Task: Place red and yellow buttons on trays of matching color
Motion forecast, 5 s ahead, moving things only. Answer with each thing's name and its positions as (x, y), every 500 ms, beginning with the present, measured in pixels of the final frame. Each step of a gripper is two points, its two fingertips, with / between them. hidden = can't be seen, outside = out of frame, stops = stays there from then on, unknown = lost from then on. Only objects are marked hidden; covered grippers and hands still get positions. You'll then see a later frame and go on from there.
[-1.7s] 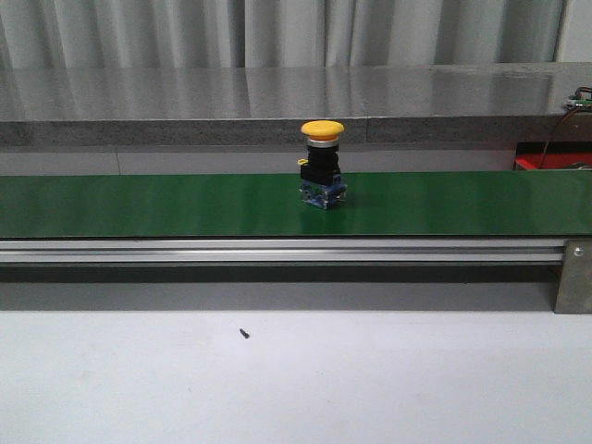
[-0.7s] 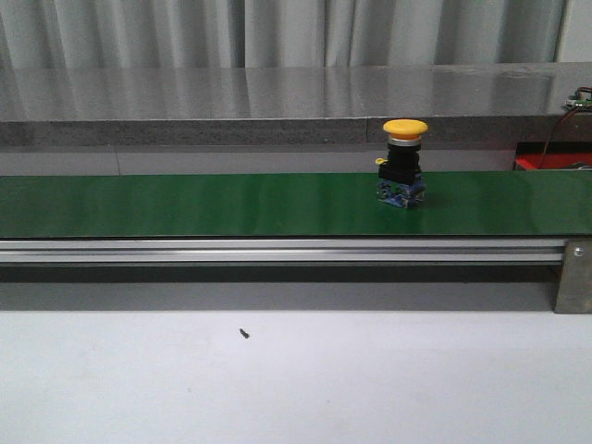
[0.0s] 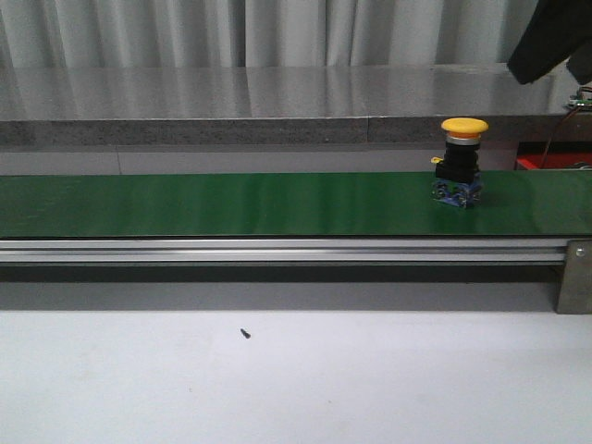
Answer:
yellow push button: (461, 163) (500, 163) (545, 141) hidden hidden hidden hidden hidden hidden hidden hidden
robot's right gripper: (529, 80)/(582, 82) (486, 144)/(529, 144) (505, 154)/(532, 152) outside outside outside outside outside outside outside outside

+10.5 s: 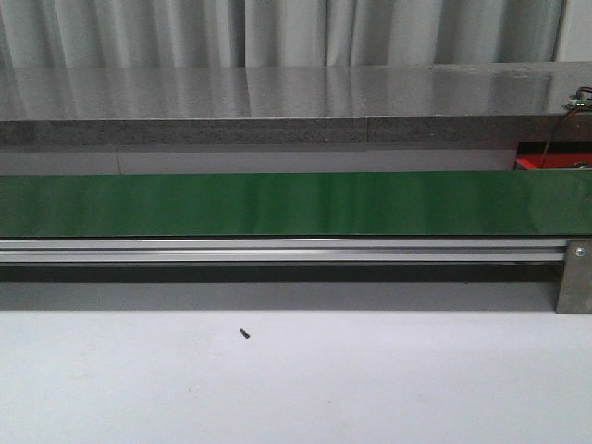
red push button: hidden hidden hidden hidden hidden hidden hidden hidden (32, 167) (55, 167) (93, 167)

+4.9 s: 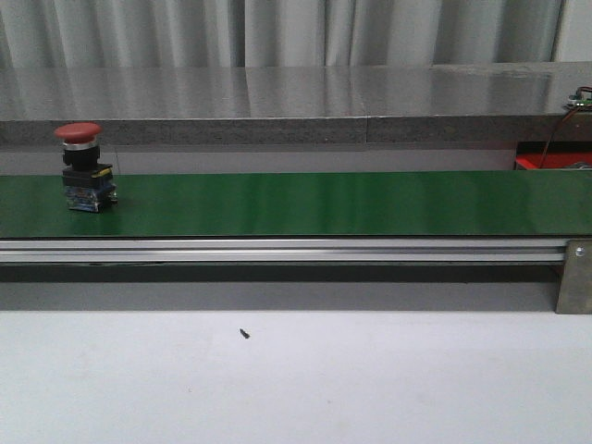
red push button: (85, 167) (124, 166) (164, 166) (203, 166) (243, 166) (282, 166) (322, 166) (363, 165) (401, 165) (441, 165) (482, 164)
red push button: hidden hidden hidden hidden hidden hidden hidden hidden hidden (7, 168) (41, 168)

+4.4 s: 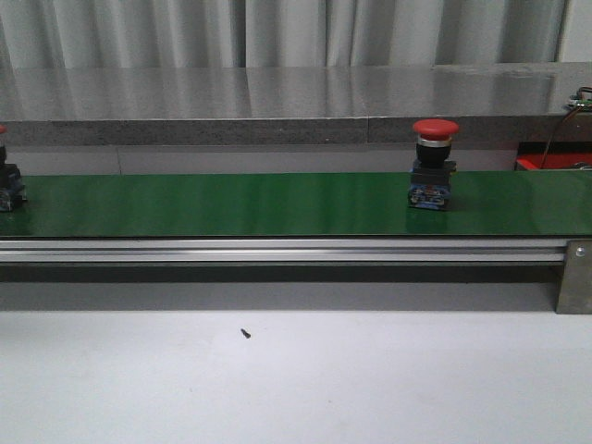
red push button: (433, 165) (474, 164) (515, 164) (557, 163) (585, 162) hidden hidden hidden hidden hidden hidden
red push button: (0, 168) (34, 168) (68, 168) (106, 167) (144, 166) (183, 166) (221, 166) (257, 165) (293, 165) (329, 165) (368, 164)
robot's right gripper: outside outside outside outside (578, 126)/outside (577, 161)/outside outside (587, 130)/outside (578, 160)/outside (578, 85)/outside (584, 41)/outside

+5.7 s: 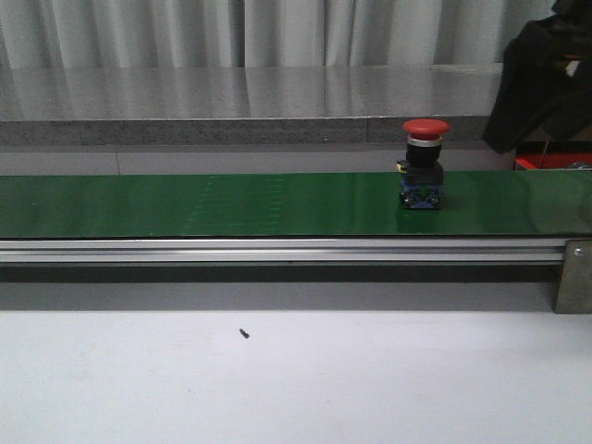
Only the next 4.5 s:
red push button: (423, 164) (460, 163) (488, 163) (567, 85) hidden hidden hidden hidden hidden hidden
robot's right gripper: (508, 142)/(560, 138) (448, 110)/(498, 99) (460, 179)/(492, 172) (586, 75)/outside outside outside outside outside outside outside

